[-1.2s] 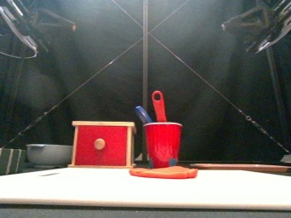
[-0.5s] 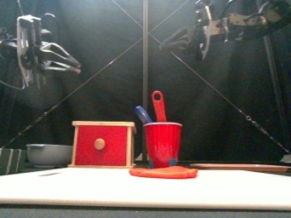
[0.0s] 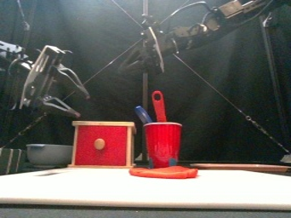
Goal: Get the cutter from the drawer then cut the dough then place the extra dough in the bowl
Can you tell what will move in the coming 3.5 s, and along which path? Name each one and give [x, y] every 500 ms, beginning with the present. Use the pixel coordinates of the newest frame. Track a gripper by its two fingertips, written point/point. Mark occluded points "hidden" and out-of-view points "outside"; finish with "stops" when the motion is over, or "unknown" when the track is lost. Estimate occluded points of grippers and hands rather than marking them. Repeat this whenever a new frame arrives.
red drawer with wooden knob: [101, 146] [101, 146] [101, 146] [101, 146] [101, 146] [98, 145] stops
left gripper: [88, 97]/[79, 116] [100, 123]/[86, 140] [106, 136]/[90, 151] [109, 139]/[96, 151] [106, 141]/[95, 149] [102, 140]/[90, 149] stops
right gripper: [120, 69]/[122, 71] [105, 102]/[108, 104] [102, 119]/[105, 121] [103, 121]/[107, 122] [104, 121]/[108, 122] [106, 120]/[110, 122] stops

